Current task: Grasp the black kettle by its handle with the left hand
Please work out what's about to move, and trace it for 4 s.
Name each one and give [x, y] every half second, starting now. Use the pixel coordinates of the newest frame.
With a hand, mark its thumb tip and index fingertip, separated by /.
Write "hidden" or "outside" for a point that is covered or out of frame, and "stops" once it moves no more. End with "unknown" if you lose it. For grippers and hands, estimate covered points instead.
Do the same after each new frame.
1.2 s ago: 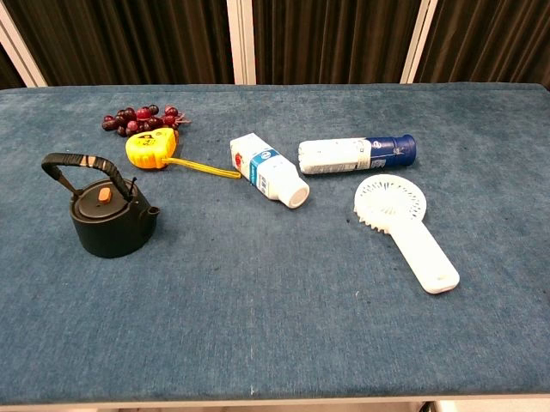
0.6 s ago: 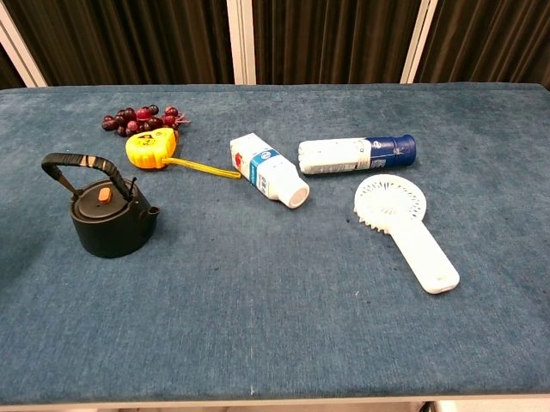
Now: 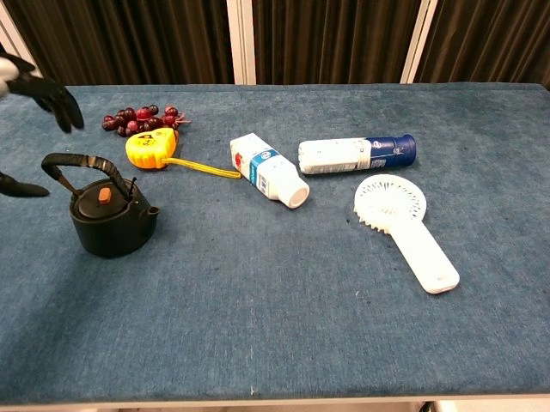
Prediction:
black kettle: [108, 212] [108, 212] [108, 212] [110, 213] [112, 214] [100, 205] [85, 194] [72, 189] [67, 189]
left five-fingered robot hand: [48, 192]/[68, 131] [86, 218]/[90, 169] [94, 227]/[79, 189] [102, 240]/[68, 204] [126, 244]/[63, 203] [131, 191]/[52, 177] [125, 143]/[39, 150] [102, 161]/[26, 140] [93, 149]/[24, 141]

